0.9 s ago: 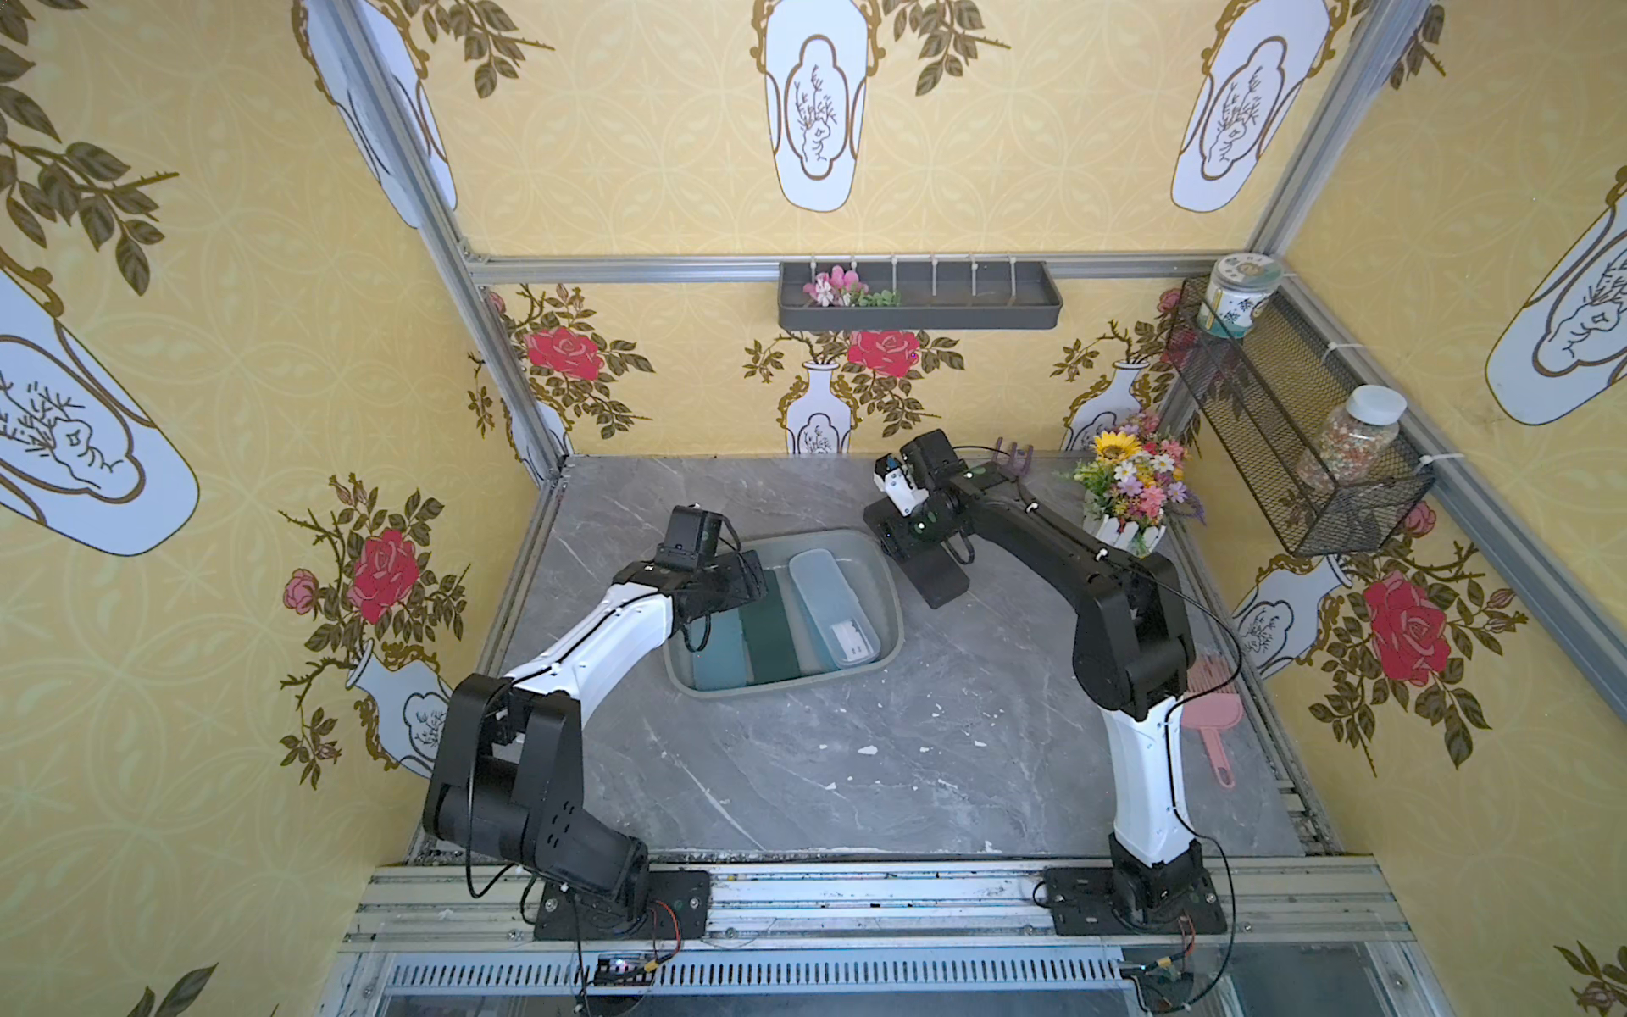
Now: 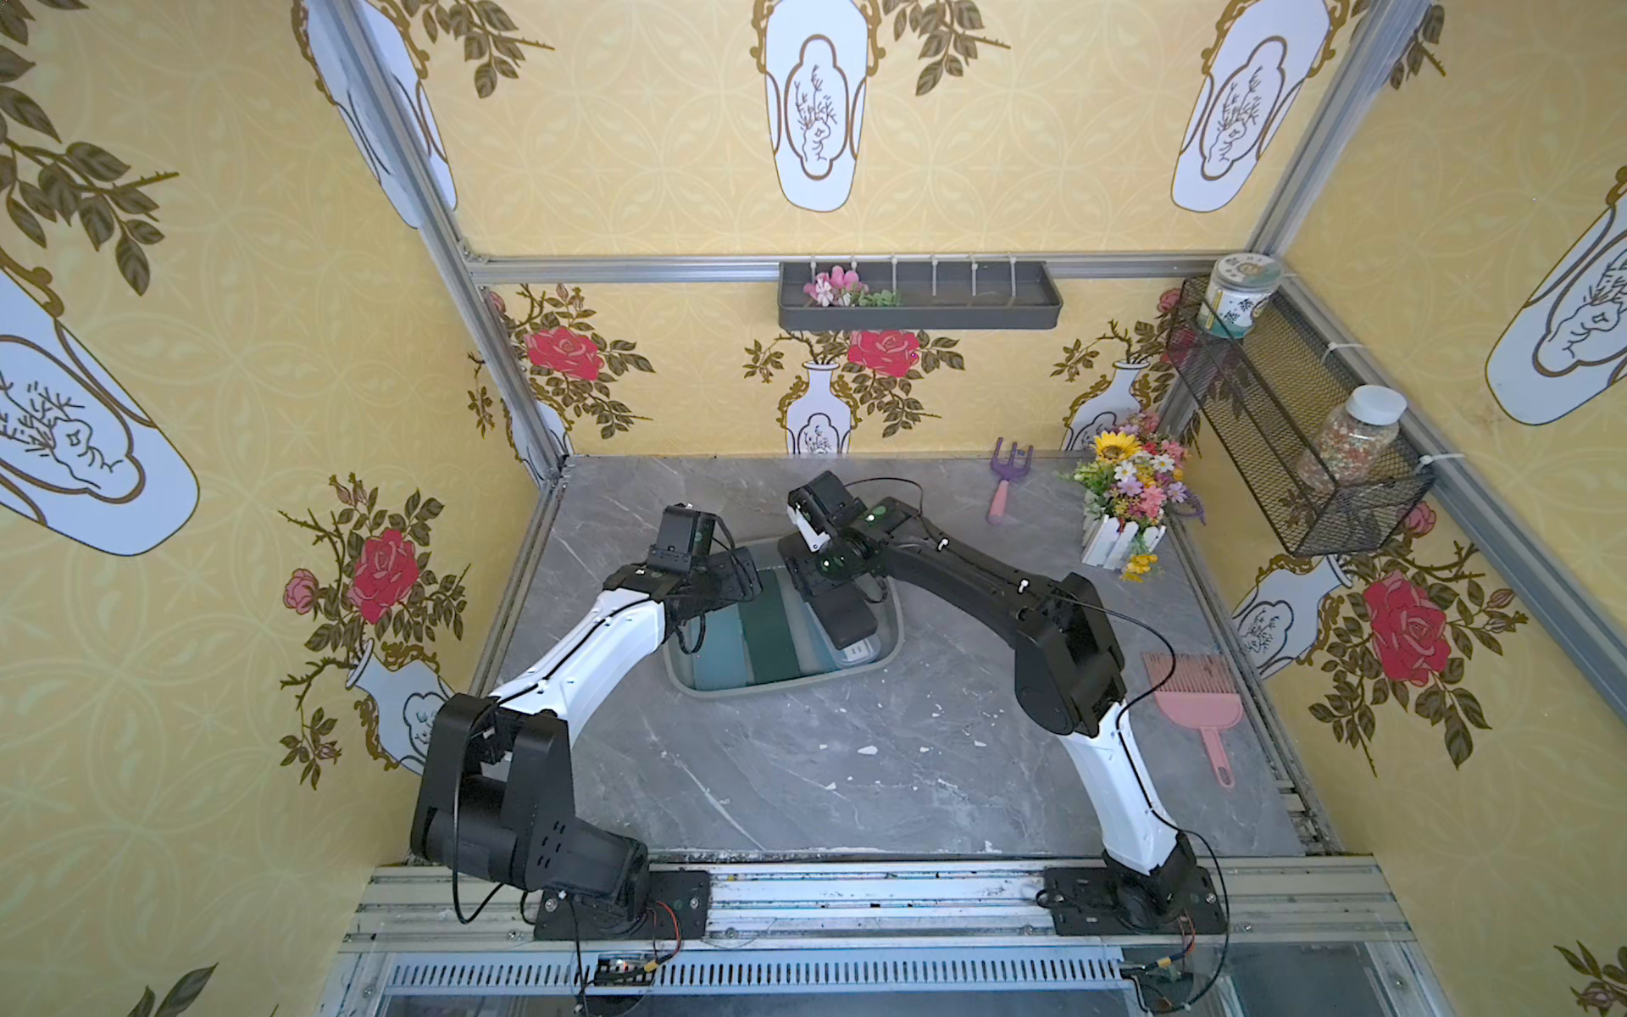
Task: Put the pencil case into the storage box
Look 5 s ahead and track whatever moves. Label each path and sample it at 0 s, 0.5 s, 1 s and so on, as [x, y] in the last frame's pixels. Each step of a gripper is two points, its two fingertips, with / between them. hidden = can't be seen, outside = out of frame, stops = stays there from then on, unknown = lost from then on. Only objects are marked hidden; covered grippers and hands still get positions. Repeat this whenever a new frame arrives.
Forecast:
black pencil case: [829, 590] [798, 620] [786, 623] [782, 622] [780, 620] [780, 620] [783, 619] [801, 608] [832, 590] [844, 582] [844, 582]
grey storage box: [783, 613] [783, 613] [783, 613] [783, 613] [783, 613] [783, 613] [785, 611] [801, 600] [834, 582] [847, 575] [847, 575]
robot's left gripper: [694, 596]/[752, 573] [682, 607]/[740, 580] [677, 616]/[734, 587] [671, 608]/[728, 578] [655, 597]/[711, 568] [650, 635]/[688, 612] [652, 657]/[689, 634] [686, 634]/[721, 612] [728, 598]/[771, 572] [683, 558]/[742, 531] [623, 587]/[689, 559]
robot's right gripper: [797, 583]/[835, 564] [766, 611]/[805, 593] [754, 614]/[799, 597] [750, 600]/[804, 581] [795, 572]/[850, 556] [868, 591]/[917, 575] [879, 601]/[927, 586] [905, 588]/[953, 575] [941, 563]/[989, 553] [949, 523]/[1006, 512] [1017, 570]/[1078, 571]

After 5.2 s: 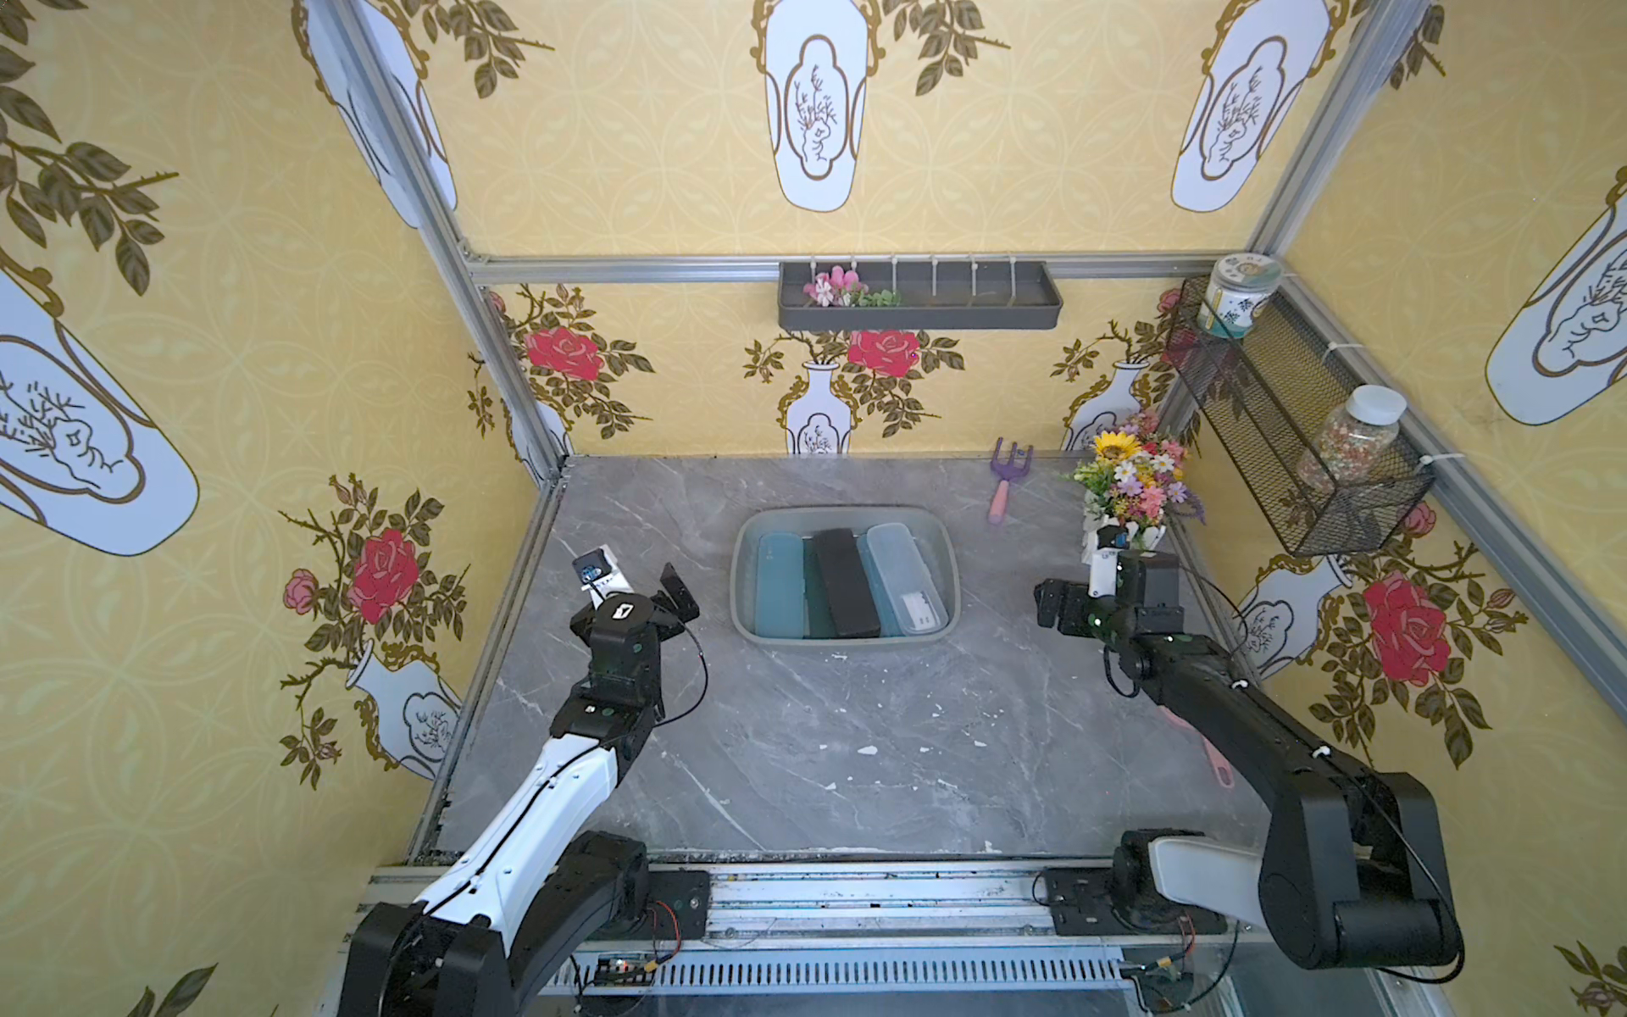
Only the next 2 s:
robot's left gripper: [607, 595]/[671, 567] [608, 627]/[670, 610] [601, 631]/[652, 619] [604, 622]/[666, 610] [604, 621]/[665, 610]

